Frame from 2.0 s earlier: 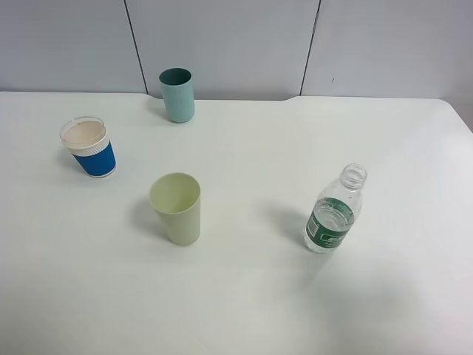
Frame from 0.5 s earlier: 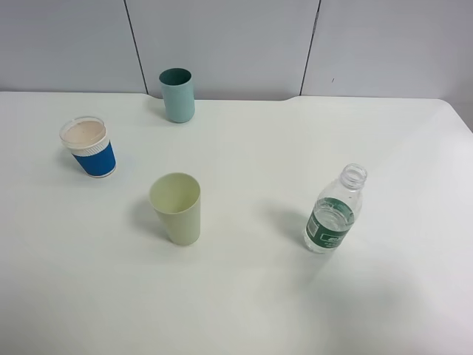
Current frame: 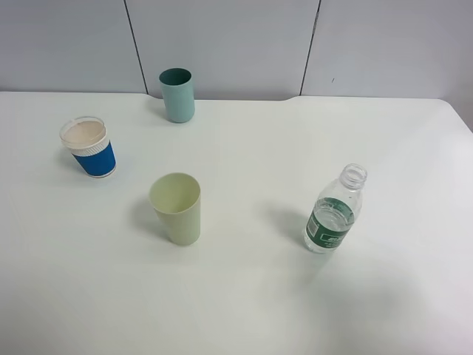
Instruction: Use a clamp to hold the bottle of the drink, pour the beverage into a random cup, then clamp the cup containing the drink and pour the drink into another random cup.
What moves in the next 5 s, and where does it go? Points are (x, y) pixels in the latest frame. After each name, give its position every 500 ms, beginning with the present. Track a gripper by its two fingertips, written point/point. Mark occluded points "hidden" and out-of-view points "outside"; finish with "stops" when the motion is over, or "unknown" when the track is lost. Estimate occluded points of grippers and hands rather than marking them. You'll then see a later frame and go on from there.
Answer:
black robot gripper: outside outside outside outside outside outside outside (449, 131)/(448, 125) (424, 141)/(422, 134) (413, 155)/(411, 148) (382, 187)/(381, 182)

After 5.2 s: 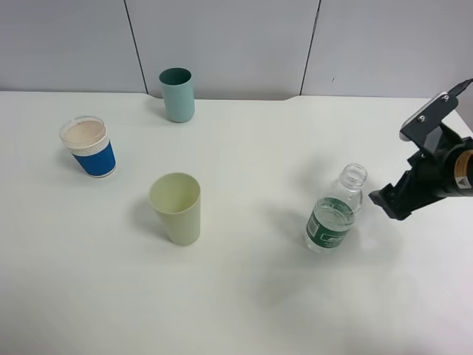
clear bottle with green label: (335, 212) (335, 212) (334, 212) (333, 211) (333, 211) (333, 211) (333, 211) (329, 206) (327, 206) (327, 205) (328, 200)
black robot gripper: (371, 197)/(370, 193) (358, 219)/(360, 211) (347, 240)/(375, 199) (335, 246)/(359, 200) (329, 249)/(347, 197) (324, 245)/(343, 190) (322, 261)/(341, 205) (314, 255)/(333, 199) (306, 248)/(327, 191) (306, 243)/(327, 191) (309, 229)/(325, 193)

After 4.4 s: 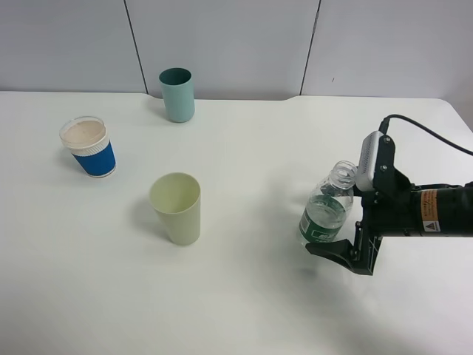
clear bottle with green label: (327, 206) (328, 201) (331, 189) (345, 155) (376, 133) (406, 125) (375, 101) (319, 80) (277, 71) (248, 78) (220, 87)
black robot gripper: (305, 246)/(327, 191) (308, 232)/(325, 193) (313, 213)/(326, 187) (322, 180)/(336, 157) (350, 157)/(358, 141) (372, 144)/(381, 133) (348, 124)/(357, 111) (300, 106)/(310, 89) (263, 103)/(279, 82) (239, 107)/(255, 81) (220, 112)/(232, 81)

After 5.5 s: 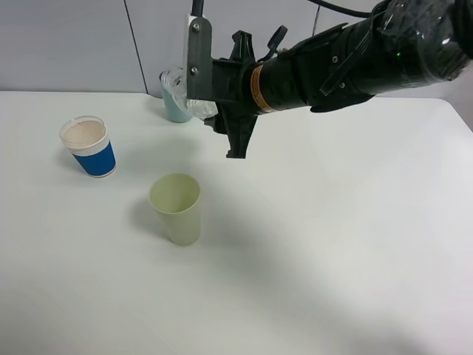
clear bottle with green label: (203, 98) (201, 99) (202, 107) (200, 112) (199, 113) (199, 112) stops
black robot gripper: (208, 123)/(221, 87) (211, 121)/(217, 83) (220, 121)/(210, 85) (222, 120)/(202, 87) (222, 117)/(199, 87) (223, 113)/(197, 88) (224, 111)/(196, 88) (225, 107)/(196, 88) (225, 106)/(196, 87) stops

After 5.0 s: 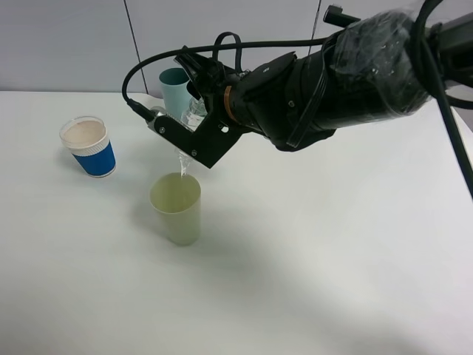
clear bottle with green label: (199, 109) (199, 109) (197, 109) (196, 111) (195, 115) (194, 120) (190, 116) (185, 108) (182, 102) stops
black robot gripper: (222, 104)/(193, 87) (222, 104)/(193, 87) (221, 105)/(192, 87) (220, 106)/(190, 88) (218, 109)/(187, 92) (216, 112)/(185, 96) (212, 107)/(180, 91) (208, 99)/(174, 83) (205, 92)/(169, 77) (205, 86)/(167, 76) (204, 85)/(165, 79)

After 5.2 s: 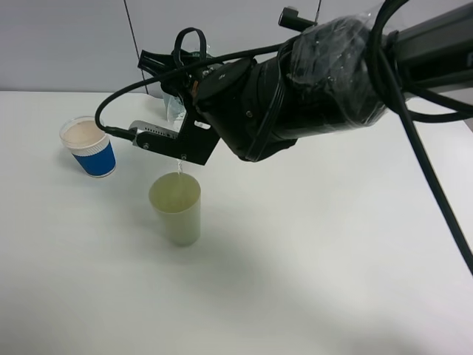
clear bottle with green label: (184, 102) (184, 103) (185, 103) (188, 106) (191, 112) (210, 93) (228, 74) (244, 64) (254, 86) (271, 96) (280, 95)
black robot gripper: (204, 85)/(165, 81) (203, 84)/(163, 83) (203, 83)/(163, 84) (207, 95)/(170, 87) (214, 119)/(184, 91) (217, 105)/(209, 85) (221, 91)/(233, 80) (224, 83)/(253, 79) (231, 104)/(258, 96) (250, 123)/(274, 110) (259, 125)/(282, 109)

